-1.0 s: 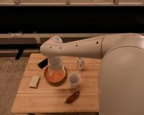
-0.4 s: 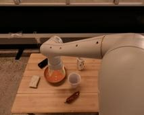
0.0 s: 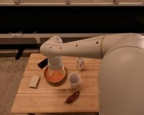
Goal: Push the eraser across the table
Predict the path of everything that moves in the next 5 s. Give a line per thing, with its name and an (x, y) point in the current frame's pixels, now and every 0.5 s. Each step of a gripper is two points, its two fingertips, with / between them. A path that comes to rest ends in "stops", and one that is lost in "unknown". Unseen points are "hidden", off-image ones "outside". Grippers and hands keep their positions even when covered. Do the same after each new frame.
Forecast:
robot's right gripper: (49, 76)/(63, 74) (49, 76)/(63, 74) (49, 76)/(63, 74) (47, 74)/(61, 71) (42, 67)/(54, 64) (43, 61)/(54, 59) (45, 59)/(50, 58) (47, 57)/(49, 57) stops

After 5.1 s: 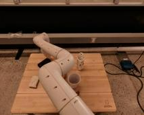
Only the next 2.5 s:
black rectangular eraser: (44, 63) (40, 66) (35, 71) (30, 76) (25, 81) (23, 84)
beige rectangular block: (34, 82) (34, 82) (34, 83) (33, 85) (31, 87) (31, 87)
robot's right gripper: (47, 59)/(49, 59) (43, 62)/(45, 62) (40, 65)/(42, 65) (33, 71)/(35, 71) (28, 76)/(30, 75) (25, 80)/(27, 79)

